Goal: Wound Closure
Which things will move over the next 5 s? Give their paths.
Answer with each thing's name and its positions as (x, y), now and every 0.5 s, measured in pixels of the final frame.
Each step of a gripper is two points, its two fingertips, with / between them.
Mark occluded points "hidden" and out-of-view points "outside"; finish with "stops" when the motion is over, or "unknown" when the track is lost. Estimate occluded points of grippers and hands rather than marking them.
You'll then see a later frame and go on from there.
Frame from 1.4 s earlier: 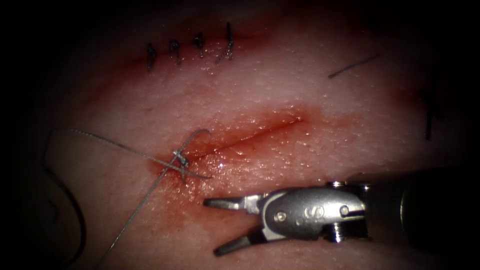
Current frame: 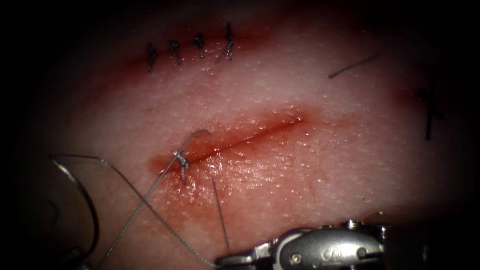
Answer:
curved suture needle: (86, 202) (73, 195) (60, 188) (47, 180) (63, 179) (66, 179) (66, 178) (65, 173) (64, 162) (61, 154) (58, 149)
grey-green suture thread: (155, 200) (150, 187) (146, 174) (141, 161) (144, 193) (143, 170) (142, 147) (145, 147) (147, 161) (136, 187) (140, 116)
left gripper: (79, 250)/(89, 264) (68, 241)/(77, 254) (58, 232)/(64, 243) (47, 224)/(52, 232) (64, 222)/(73, 235) (67, 221)/(77, 236) (67, 221)/(77, 235) (66, 214)/(76, 228) (65, 200)/(74, 214) (65, 187)/(73, 200) (62, 183)/(70, 195)
right gripper: (217, 261)/(217, 269) (210, 236)/(210, 244) (203, 211)/(204, 220) (197, 186)/(197, 195) (218, 255)/(219, 257) (220, 218)/(227, 247) (209, 171)/(219, 218) (201, 181)/(207, 211) (209, 218)/(209, 227) outside (208, 181)/(219, 233)

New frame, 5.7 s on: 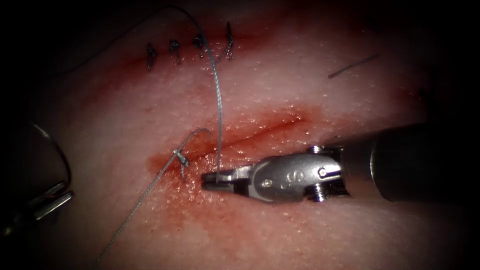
curved suture needle: (59, 149) (64, 151) (66, 153) (67, 153) (67, 153) (69, 153) stops
grey-green suture thread: (157, 105) (166, 161) (170, 164) (207, 140) (225, 127) (232, 135) (240, 151) (248, 159) stops
left gripper: (64, 183)/(72, 195) (69, 183)/(77, 195) (72, 185)/(81, 197) (73, 185)/(82, 197) (73, 185)/(83, 197) (75, 186)/(84, 197) (78, 187)/(86, 197) stops
right gripper: (202, 177)/(202, 186) (208, 269)/(209, 269) outside (198, 175)/(212, 219) (200, 181)/(206, 204) (239, 216)/(240, 223) (301, 268)/(304, 269) (340, 215)/(347, 268) outside (391, 83)/(369, 135) (279, 137)/(249, 182)

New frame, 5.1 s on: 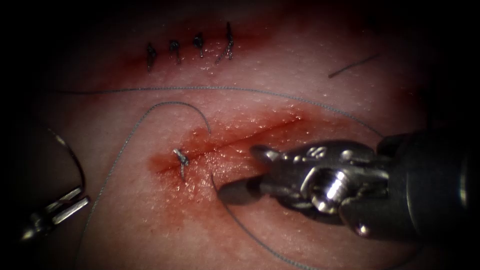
curved suture needle: (72, 155) (72, 155) (72, 155) (72, 155) (72, 155) (72, 155) (73, 155) (73, 155) (75, 155) (78, 148) (82, 127)
grey-green suture thread: (248, 163) (248, 163) (248, 162) (244, 156) (243, 154) (242, 152) (243, 153) (244, 153) (249, 147) (251, 143) (251, 143)
left gripper: (80, 189)/(89, 200) (81, 189)/(89, 200) (80, 189)/(89, 200) (80, 189)/(89, 200) (81, 189)/(89, 200) (82, 190)/(90, 200) (82, 190)/(91, 201) (83, 190)/(91, 201) (85, 190)/(93, 201) (89, 182)/(96, 193) (94, 158)/(101, 169)
right gripper: (251, 150)/(219, 194) (215, 179)/(195, 202) (230, 205)/(226, 214) (248, 253)/(245, 263) (244, 212)/(240, 240) (240, 171)/(235, 218) (222, 178)/(220, 208) (205, 184)/(205, 199) (215, 237)/(217, 240) (235, 229)/(246, 258) (229, 146)/(226, 190)

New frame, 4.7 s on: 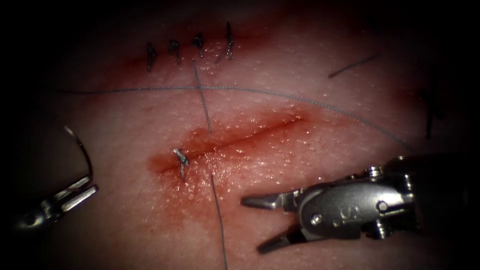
curved suture needle: (79, 143) (83, 116) (83, 116) (81, 114) (81, 113) (85, 123) (85, 140) stops
left gripper: (91, 177)/(97, 188) (96, 146)/(103, 156) (96, 147)/(103, 157) (95, 143)/(102, 153) (91, 139)/(102, 155) (73, 138)/(105, 191) (66, 167)/(114, 252) (202, 237)/(222, 269) (247, 249)/(253, 263) (241, 226)/(244, 237) (227, 209)/(229, 222)
right gripper: (241, 201)/(258, 250) (221, 110)/(205, 150) (201, 91)/(180, 123) (190, 88)/(178, 105) (184, 85)/(178, 94) (207, 74)/(189, 104) (280, 77)/(271, 113) (306, 67)/(300, 111) (300, 72)/(296, 118) (248, 104)/(257, 155) (182, 138)/(201, 188)

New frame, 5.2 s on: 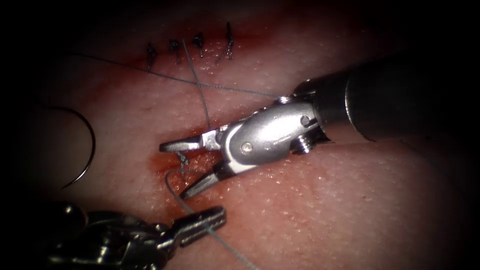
grey-green suture thread: (249, 143) (249, 143) (257, 141) (266, 139) (266, 139) (246, 139) (211, 144) (193, 147) (197, 153) (206, 152) (215, 148)
left gripper: (223, 208)/(226, 221) (222, 208)/(223, 221) (251, 192)/(255, 234) (286, 183)/(290, 248) (338, 202)/(334, 259) (249, 246)/(251, 267) (140, 245)/(145, 252) (100, 213)/(105, 224) (106, 178)/(111, 189) (146, 160)/(150, 170) (195, 165)/(198, 175)
right gripper: (160, 148)/(181, 196) (140, 182)/(144, 194) (165, 138)/(167, 149) (185, 98)/(185, 109) (187, 96)/(188, 106) (201, 101)/(201, 110) (208, 85)/(214, 121) (193, 96)/(197, 123) (156, 113)/(156, 122) (127, 114)/(128, 123) (108, 110)/(112, 128)

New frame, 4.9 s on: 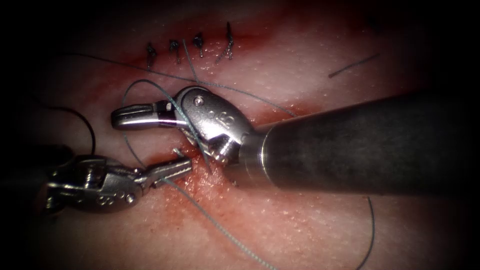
grey-green suture thread: (214, 148) (220, 144) (219, 152) (224, 153) (227, 154) (226, 154) (226, 156) (227, 157) (233, 159) (238, 162) (239, 160)
left gripper: (189, 159)/(192, 170) (220, 187)/(221, 198) (204, 207)/(203, 219) (182, 148)/(185, 161) (168, 108)/(172, 122) (168, 115)/(171, 127) (165, 125)/(168, 136) (162, 130)/(165, 142) (186, 150)/(189, 160) (187, 171)/(190, 181) (194, 158)/(196, 168)
right gripper: (112, 115)/(113, 125) (95, 89)/(105, 138) (134, 106)/(143, 151) (143, 155)/(165, 196) (149, 195)/(182, 232) (146, 181)/(179, 222) (157, 149)/(182, 192) (173, 121)/(193, 164) (167, 116)/(186, 157) (194, 115)/(191, 143) (208, 109)/(198, 131)

